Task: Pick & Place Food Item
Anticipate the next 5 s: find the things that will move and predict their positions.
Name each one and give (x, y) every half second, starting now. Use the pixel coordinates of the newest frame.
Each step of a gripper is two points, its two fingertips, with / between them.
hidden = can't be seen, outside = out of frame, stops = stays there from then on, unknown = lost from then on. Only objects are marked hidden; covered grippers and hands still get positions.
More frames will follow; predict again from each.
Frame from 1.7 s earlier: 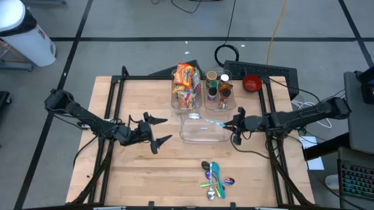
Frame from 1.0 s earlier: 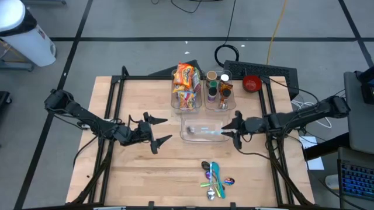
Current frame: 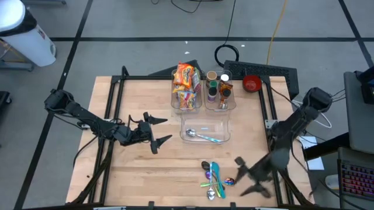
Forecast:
iridescent spoon with light green handle: (219, 183) (219, 183) (218, 183) (218, 182) (218, 181) (220, 180) (220, 173) (221, 166) (230, 165) (237, 166) (226, 170)
teal plastic spoon: (219, 179) (217, 180) (216, 179) (215, 175) (214, 172) (215, 172) (214, 166) (216, 159) (219, 159) stops
iridescent spoon with green handle: (214, 181) (214, 181) (213, 181) (212, 179) (211, 177) (212, 177) (213, 173) (214, 171) (216, 174) stops
black spoon: (212, 173) (211, 173) (210, 173) (208, 174) (206, 174) (206, 174) (207, 169) (208, 162) stops
small purple spoon with gold handle: (214, 180) (214, 181) (213, 181) (211, 181) (209, 181) (209, 181) (205, 178) (202, 175) stops
robot's right gripper: (240, 196)/(233, 186) (220, 176)/(220, 167) (216, 178)/(217, 170) (209, 163)/(211, 155) (221, 184)/(219, 176) (224, 181)/(223, 173) (223, 169)/(222, 169) (222, 166)/(222, 166) (232, 169)/(232, 169) (247, 162)/(247, 162) (231, 171)/(230, 170)

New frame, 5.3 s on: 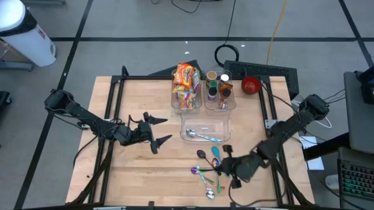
iridescent spoon with light green handle: (215, 170) (211, 140) (210, 125) stops
robot's left gripper: (168, 120)/(173, 135) (168, 120)/(173, 135) (168, 120)/(173, 135) (168, 120)/(173, 135) (168, 120)/(173, 135) (168, 120)/(173, 135) (168, 120)/(173, 135) (168, 120)/(173, 135) (168, 120)/(173, 135) (166, 119)/(168, 135) (149, 122)/(145, 138)
robot's right gripper: (216, 169)/(216, 169) (207, 132)/(207, 132) (212, 127)/(212, 127) (212, 126)/(212, 125) (207, 129)/(207, 124) (206, 156)/(205, 153) (199, 144)/(199, 144) (205, 165)/(205, 165) outside outside (221, 177)/(221, 170)

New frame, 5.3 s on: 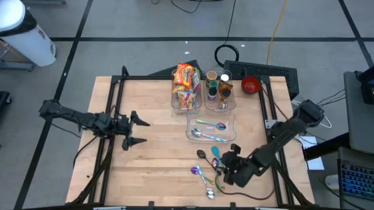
teal plastic spoon: (220, 160) (220, 160) (220, 161) (223, 161) (212, 149) (207, 133) (210, 125) (211, 128) stops
robot's right gripper: (218, 167)/(220, 160) (220, 166)/(222, 161) (222, 162)/(223, 160) (225, 159)/(225, 158) (212, 165)/(212, 165) (207, 129)/(207, 129) (212, 126)/(212, 125) (212, 127)/(213, 125) (210, 131)/(211, 126) (217, 181)/(214, 173) (214, 184)/(212, 174)

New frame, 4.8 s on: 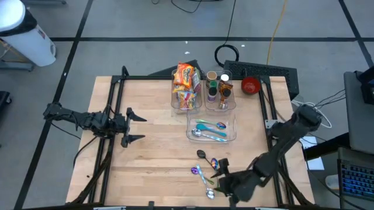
iridescent spoon with green handle: (216, 174) (216, 174) (225, 172) (230, 169) (232, 167) (232, 164) (228, 157) (221, 142) (214, 127) (209, 127) (207, 128)
robot's right gripper: (214, 189)/(211, 178) (215, 186)/(214, 178) (229, 181)/(229, 174) (233, 170)/(234, 164) (231, 165)/(233, 160) (232, 161)/(232, 161) (221, 155)/(221, 155) (210, 126)/(210, 126) (214, 125)/(214, 122) (213, 150)/(209, 140) (234, 195)/(225, 185)

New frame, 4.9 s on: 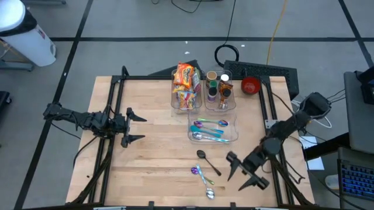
black spoon: (208, 162) (208, 162) (208, 162) (208, 162) (209, 161) (209, 161) (209, 159) (210, 142) (213, 130) (215, 126) (213, 130)
robot's right gripper: (238, 189)/(228, 180) (207, 170)/(208, 160) (204, 162)/(205, 154) (208, 163)/(209, 156) (204, 164)/(205, 158) (205, 160)/(205, 160) (206, 163)/(206, 163) (206, 150)/(206, 150) (211, 127)/(211, 126) (210, 127)/(210, 122) (211, 152)/(208, 145)

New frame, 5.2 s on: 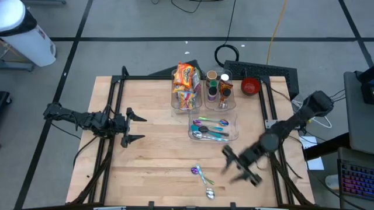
silver spoon with blue patterned handle: (205, 183) (205, 183) (205, 183) (205, 183) (205, 182) (200, 185) (199, 167) (211, 131) (214, 128) (212, 129) (210, 129)
small purple spoon with gold handle: (202, 175) (202, 175) (202, 175) (202, 175) (202, 175) (194, 181) (190, 189) stops
robot's right gripper: (228, 181)/(221, 174) outside outside/(202, 199) (209, 204)/(207, 195) (211, 196)/(210, 189) (211, 193)/(211, 193) (212, 176)/(212, 176) (222, 139)/(222, 139) (221, 133)/(223, 128) (212, 171)/(209, 161) (192, 188)/(189, 180)

